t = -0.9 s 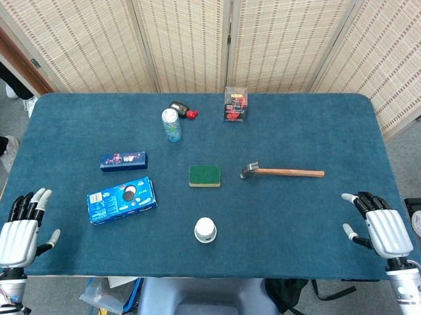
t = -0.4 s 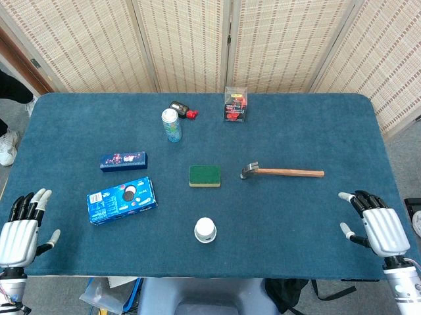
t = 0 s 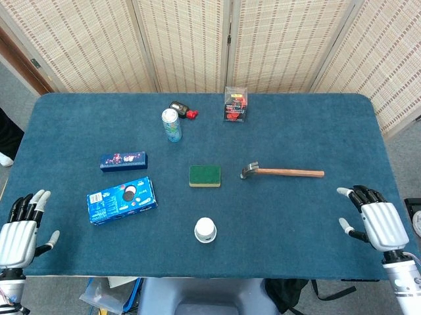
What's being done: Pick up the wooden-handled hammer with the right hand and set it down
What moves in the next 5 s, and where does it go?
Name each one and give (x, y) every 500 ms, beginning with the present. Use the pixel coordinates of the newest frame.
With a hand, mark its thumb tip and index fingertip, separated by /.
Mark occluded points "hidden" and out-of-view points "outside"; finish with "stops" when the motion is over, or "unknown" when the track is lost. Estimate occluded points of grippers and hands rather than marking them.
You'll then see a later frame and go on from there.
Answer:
wooden-handled hammer: (280, 172) (280, 172) (280, 172) (280, 172) (280, 172) (280, 172) (280, 172) (280, 172) (280, 171) (285, 164) (291, 161)
left robot hand: (58, 232)/(49, 192) (58, 233)/(49, 194) (55, 235)/(46, 195) (53, 236)/(43, 196) (50, 238)/(39, 198) (49, 238)/(38, 198) stops
right robot hand: (341, 219)/(338, 190) (328, 199)/(324, 171) (301, 179)/(296, 161) (278, 174)/(272, 160) (270, 177)/(264, 164) (268, 178)/(263, 166) (266, 177)/(262, 167) (266, 176)/(261, 167) (266, 175)/(261, 167) (267, 171)/(262, 164) (271, 165)/(266, 157)

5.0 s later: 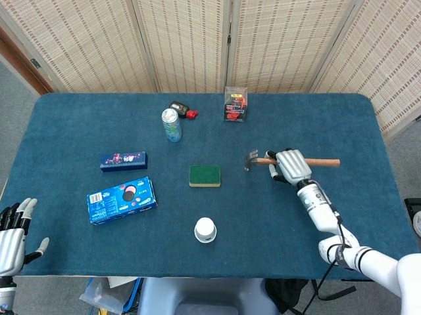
wooden-handled hammer: (291, 161) (287, 161) (273, 160) (255, 164) (251, 163) (251, 165) (264, 160) (277, 158) (262, 163) (270, 160) (280, 162)
right robot hand: (271, 165)/(266, 157) (265, 165)/(261, 157) (252, 164)/(247, 156) (235, 168)/(231, 160) (232, 167)/(227, 160) (232, 169)/(227, 161) (244, 164)/(239, 156) (256, 160)/(252, 152) (242, 167)/(237, 159) (250, 163)/(246, 155) (259, 165)/(255, 157)

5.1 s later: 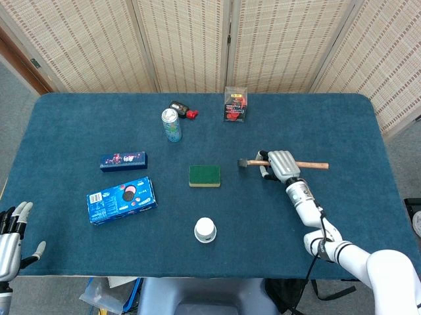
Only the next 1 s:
left robot hand: (44, 242)/(31, 203) (45, 238)/(32, 199) (52, 232)/(42, 192)
right robot hand: (261, 167)/(257, 159) (283, 169)/(281, 134) (338, 192)/(343, 153)

